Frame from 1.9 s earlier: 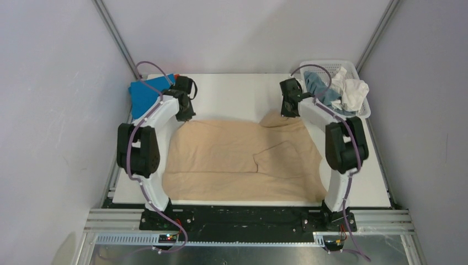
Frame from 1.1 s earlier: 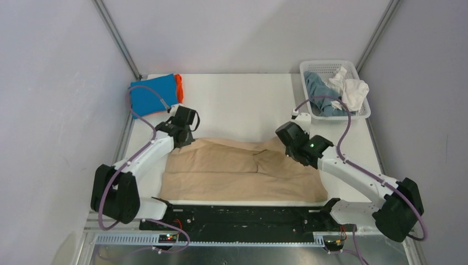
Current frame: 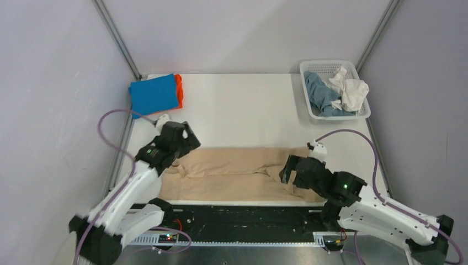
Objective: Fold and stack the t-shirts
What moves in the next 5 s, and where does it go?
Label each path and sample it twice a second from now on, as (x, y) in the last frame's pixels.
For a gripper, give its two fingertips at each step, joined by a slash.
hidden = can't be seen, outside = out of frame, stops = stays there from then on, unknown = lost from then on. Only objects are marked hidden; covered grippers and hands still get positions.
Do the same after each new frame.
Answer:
tan t-shirt: (243, 174) (243, 174) (243, 174) (242, 169) (237, 152) (240, 143) (244, 141) (244, 141) (244, 142) (244, 147) (243, 137)
robot's left gripper: (178, 151)/(197, 141) (181, 170)/(200, 161) (172, 165)/(190, 153) (196, 170)/(216, 165) (214, 170)/(233, 163) (244, 168)/(261, 161) (220, 168)/(239, 165) (210, 193)/(226, 192) (223, 197)/(223, 197) (222, 204)/(222, 204) (225, 178)/(225, 178)
robot's right gripper: (280, 174)/(301, 178) (268, 170)/(286, 174) (258, 195)/(276, 189) (277, 166)/(293, 175) (254, 109)/(269, 116) (237, 85)/(250, 90) (255, 73)/(274, 74) (263, 180)/(281, 177) (265, 202)/(274, 201) (268, 212)/(268, 212) (266, 186)/(266, 186)

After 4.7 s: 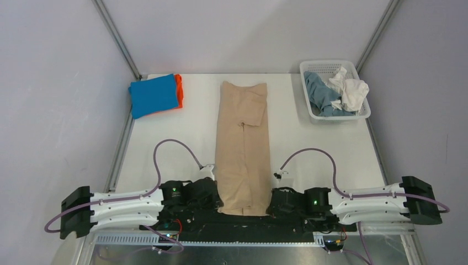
tan t-shirt: (244, 150) (243, 130) (242, 124) (241, 122) (241, 122) (241, 122) (241, 122) (241, 122) (242, 121) (243, 122) (242, 144)
robot's left gripper: (223, 203)/(223, 203) (224, 163)/(224, 163) (223, 134)/(223, 134) (222, 127)/(224, 127) (207, 122)/(225, 117) (190, 159)/(209, 151) (190, 162)/(208, 154) (201, 158)/(215, 151) (217, 158)/(218, 158) (219, 156)/(219, 156) (217, 183)/(217, 183)
robot's right gripper: (268, 211)/(268, 211) (265, 173)/(265, 173) (262, 138)/(262, 138) (260, 128)/(260, 128) (253, 124)/(270, 128) (224, 135)/(240, 135) (209, 110)/(223, 112) (236, 107)/(253, 110) (261, 154)/(278, 157) (262, 157)/(266, 158) (263, 183)/(263, 183)

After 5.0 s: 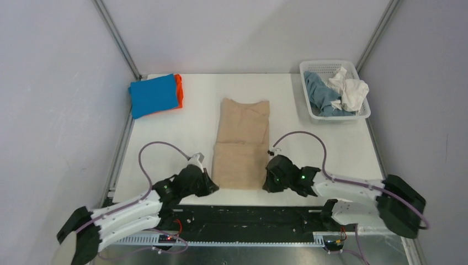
tan t-shirt: (242, 146) (247, 145) (246, 136) (246, 133) (247, 131) (246, 132) (246, 132) (247, 148) (246, 154) stops
robot's left gripper: (218, 187)/(218, 187) (221, 169)/(221, 169) (220, 127)/(220, 127) (226, 108)/(226, 108) (223, 106)/(236, 103) (232, 106)/(248, 102) (235, 108)/(249, 102) (224, 128)/(240, 122) (219, 122)/(237, 117) (225, 170)/(241, 166) (213, 159)/(229, 154)
robot's right gripper: (264, 187)/(264, 187) (269, 179)/(269, 179) (274, 143)/(274, 143) (276, 124)/(276, 124) (275, 114)/(281, 117) (260, 115)/(273, 119) (258, 113)/(270, 120) (252, 126)/(267, 130) (258, 127)/(275, 131) (258, 164)/(273, 169) (273, 155)/(289, 160)

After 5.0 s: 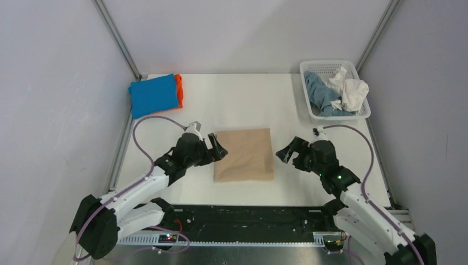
tan t-shirt: (244, 155) (244, 155) (249, 153) (202, 112) (173, 90) (168, 74) (162, 76) (157, 86) (151, 93) stops
robot's left gripper: (210, 157)/(226, 152) (215, 155)/(229, 151) (231, 147)/(232, 147) (193, 103)/(193, 103) (166, 77)/(166, 77) (162, 58)/(162, 58) (154, 62)/(155, 62) (145, 75)/(148, 75) (131, 81)/(150, 77) (175, 87)/(196, 82) (187, 153)/(207, 151)
robot's right gripper: (277, 153)/(293, 159) (290, 156)/(307, 164) (293, 157)/(311, 164) (294, 159)/(312, 165) (294, 160)/(312, 166) (293, 159)/(312, 165) (293, 160)/(311, 166) (295, 159)/(313, 166) (295, 158)/(314, 165) (294, 160)/(312, 167) (299, 160)/(317, 168)

